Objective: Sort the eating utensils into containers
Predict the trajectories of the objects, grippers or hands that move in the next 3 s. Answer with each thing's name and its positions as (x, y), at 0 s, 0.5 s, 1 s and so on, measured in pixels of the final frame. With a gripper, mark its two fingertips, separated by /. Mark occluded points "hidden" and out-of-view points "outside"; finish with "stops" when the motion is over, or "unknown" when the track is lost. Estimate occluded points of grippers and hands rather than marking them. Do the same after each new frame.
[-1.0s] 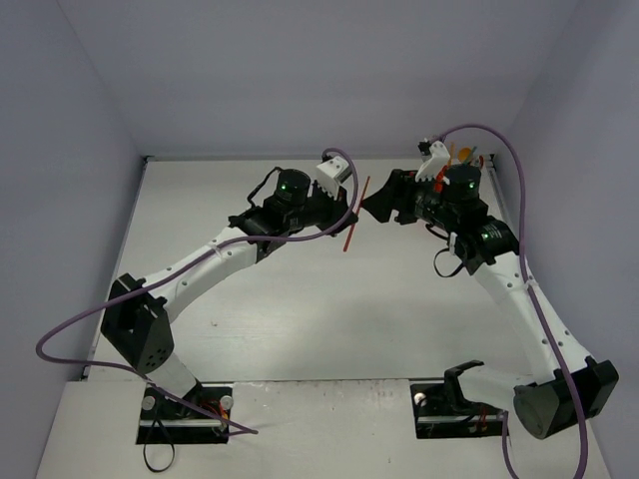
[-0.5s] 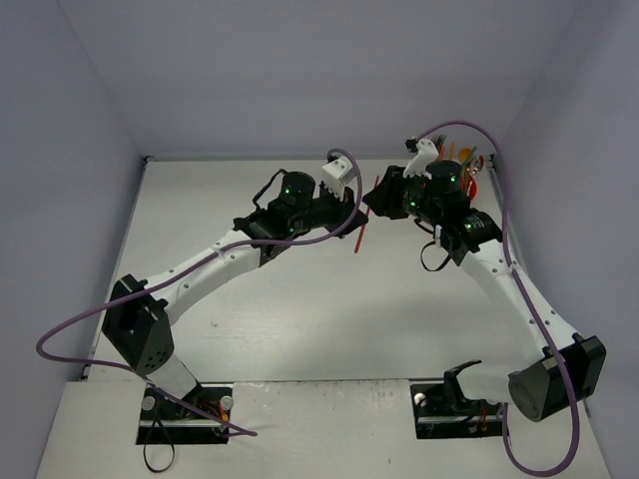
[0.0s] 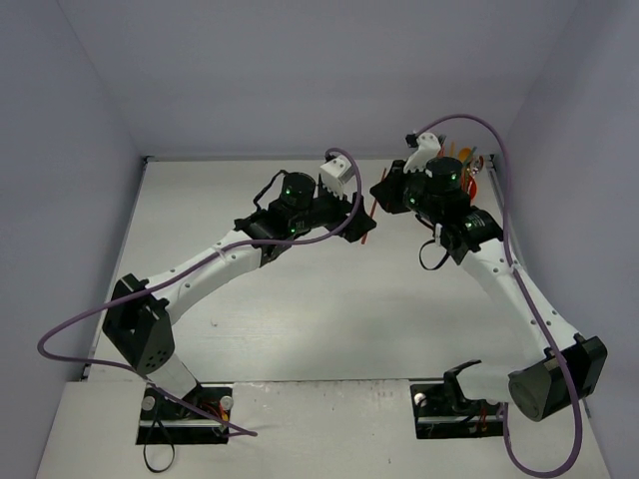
orange chopstick: (374, 206) (448, 171) (450, 168) stops
robot's left gripper: (357, 211)/(376, 224) (243, 220)/(277, 229) (174, 262)/(217, 266) (172, 263)/(215, 267) (172, 263)/(215, 266) (166, 261)/(211, 263) (166, 263)/(210, 264)
robot's right gripper: (372, 188)/(375, 188) (453, 130)/(457, 130) (464, 121)/(468, 121) (454, 145)/(458, 145) (454, 138)/(481, 140) (478, 178)/(528, 185) (474, 241)/(522, 250)

